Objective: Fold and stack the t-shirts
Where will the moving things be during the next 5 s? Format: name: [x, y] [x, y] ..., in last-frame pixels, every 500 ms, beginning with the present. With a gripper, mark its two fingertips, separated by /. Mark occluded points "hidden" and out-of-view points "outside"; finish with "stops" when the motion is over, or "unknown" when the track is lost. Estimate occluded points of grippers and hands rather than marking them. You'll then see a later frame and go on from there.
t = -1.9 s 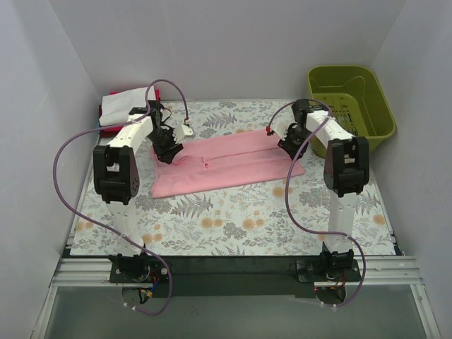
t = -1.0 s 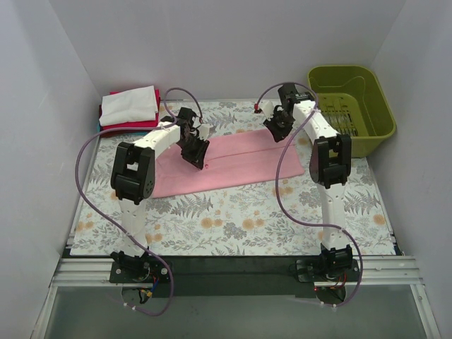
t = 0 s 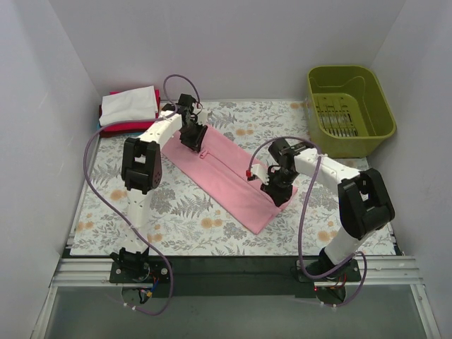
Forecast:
pink t-shirt: [228, 177] [228, 178] [227, 178] [224, 174] [224, 174] [225, 171] [229, 169] [229, 169] [227, 163] [225, 156] [223, 155]
robot's left gripper: [195, 150]/[199, 152] [187, 152]/[194, 154] [191, 145]/[197, 147] [195, 135]/[205, 137] [194, 140]/[200, 141] [203, 137]/[207, 138] [209, 131]/[213, 133] [206, 146]/[210, 147] [202, 144]/[206, 145] [201, 138]/[204, 139] [195, 134]/[209, 136]
robot's right gripper: [277, 205]/[277, 204] [276, 187]/[276, 187] [264, 204]/[264, 204] [238, 174]/[239, 173] [244, 167]/[244, 167] [256, 173]/[256, 173] [247, 149]/[247, 149] [245, 148]/[245, 148] [244, 142]/[244, 142] [243, 139]/[243, 139] [239, 138]/[247, 131]

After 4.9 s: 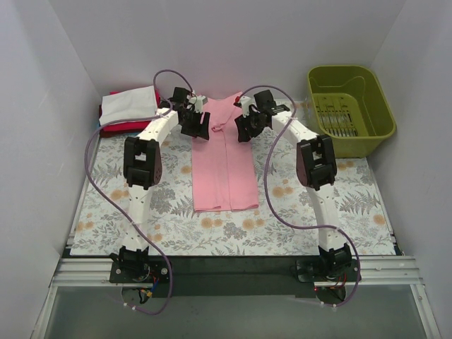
pink t-shirt: [223, 155] [223, 155] [223, 155] [223, 155] [223, 155] [223, 155] [221, 158] [221, 160] [221, 153] [221, 149] [220, 147]
robot's left gripper: [197, 136]/[208, 138] [187, 113]/[202, 127] [195, 213]/[198, 228] [197, 209]/[200, 224] [197, 207]/[199, 220] [202, 208]/[202, 211] [202, 211]/[202, 213] [198, 207]/[199, 208] [198, 175]/[198, 176] [197, 156]/[198, 156] [196, 152]/[196, 152]
robot's right gripper: [239, 140]/[247, 134] [246, 118]/[257, 96] [256, 216]/[254, 204] [251, 208]/[249, 197] [253, 213]/[251, 203] [248, 205]/[248, 205] [249, 203]/[249, 203] [250, 202]/[250, 202] [243, 167]/[243, 167] [241, 146]/[241, 146] [240, 143]/[240, 143]

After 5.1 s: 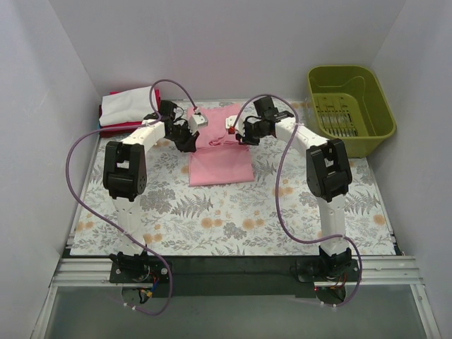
robot's left gripper: [195, 149]/[196, 151] [184, 139]/[191, 145] [190, 141]/[198, 142] [189, 147]/[197, 147] [189, 151]/[198, 150] [192, 150]/[196, 150] [194, 149]/[195, 149] [191, 150]/[195, 150] [190, 150]/[194, 149] [191, 148]/[194, 148] [190, 145]/[191, 145]
robot's right gripper: [239, 143]/[239, 142] [245, 127]/[249, 116] [245, 135]/[251, 129] [245, 141]/[252, 136] [245, 144]/[251, 140] [246, 144]/[246, 143] [243, 142]/[243, 142] [240, 140]/[240, 140] stops

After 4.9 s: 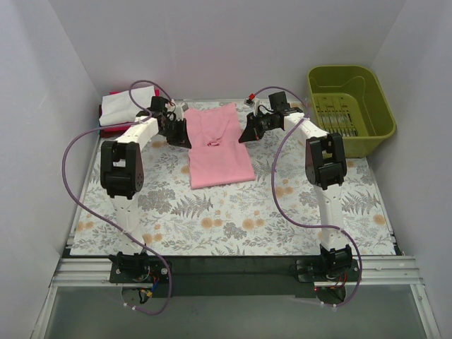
pink t-shirt: [219, 147] [217, 147] [216, 147] [216, 147] [217, 146] [217, 145] [218, 145] [213, 147] [208, 149] stops
robot's left gripper: [191, 147]/[192, 147] [189, 144]/[190, 144] [183, 141]/[189, 141] [199, 147]/[202, 145] [197, 154]/[200, 151] [217, 179]/[220, 175] [213, 182]/[216, 179] [203, 187]/[205, 182] [201, 178]/[203, 174] [190, 185]/[192, 181] [180, 164]/[185, 164]
robot's right gripper: [239, 141]/[239, 141] [238, 140]/[238, 140] [240, 142]/[243, 139] [236, 133]/[236, 133] [236, 154]/[237, 153] [222, 173]/[223, 173] [223, 182]/[223, 182] [234, 185]/[234, 185] [220, 172]/[221, 172] [226, 185]/[226, 185] [233, 170]/[235, 167]

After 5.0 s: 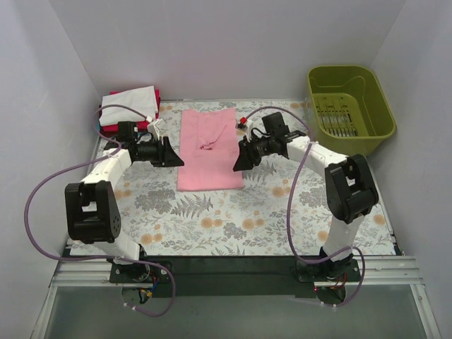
pink t-shirt: [209, 150] [209, 150] [209, 150] [209, 150] [209, 150] [209, 148] [210, 148] [211, 148] [212, 152] [214, 169] [217, 182]
robot's left gripper: [180, 164]/[184, 164] [178, 177]/[181, 183] [181, 178]/[185, 185] [182, 177]/[185, 184] [185, 182]/[187, 190] [184, 186]/[186, 194] [185, 182]/[187, 189] [186, 186]/[186, 191] [189, 173]/[189, 174] [193, 190]/[193, 191] [193, 200]/[193, 201]
robot's right gripper: [233, 170]/[235, 166] [236, 184]/[237, 175] [237, 194]/[236, 186] [236, 191]/[236, 183] [236, 185]/[236, 185] [236, 185]/[236, 185] [237, 184]/[237, 184] [238, 184]/[238, 184] [242, 164]/[242, 164] [251, 182]/[251, 182] [252, 193]/[252, 193]

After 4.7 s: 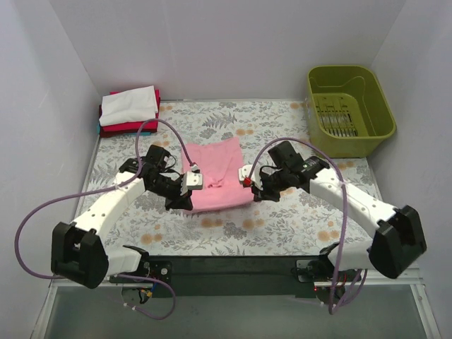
pink t-shirt: [215, 177] [219, 186] [220, 199] [220, 214] [219, 224] [219, 224] [219, 224] [219, 224] [219, 223] [219, 218] [219, 215]
robot's left gripper: [192, 208]/[192, 209] [192, 179]/[192, 180] [194, 171]/[195, 171] [192, 196]/[194, 199] [214, 190]/[215, 197] [222, 199]/[223, 207] [222, 205]/[223, 209] [222, 204]/[222, 205] [223, 201]/[223, 202] [223, 195]/[223, 196] [224, 187]/[224, 189]
robot's right gripper: [254, 199]/[254, 199] [247, 173]/[247, 173] [243, 170]/[243, 170] [251, 204]/[250, 200] [239, 179]/[239, 179] [235, 187]/[235, 187] [235, 191]/[235, 191] [222, 190]/[222, 190] [219, 202]/[219, 202] stops

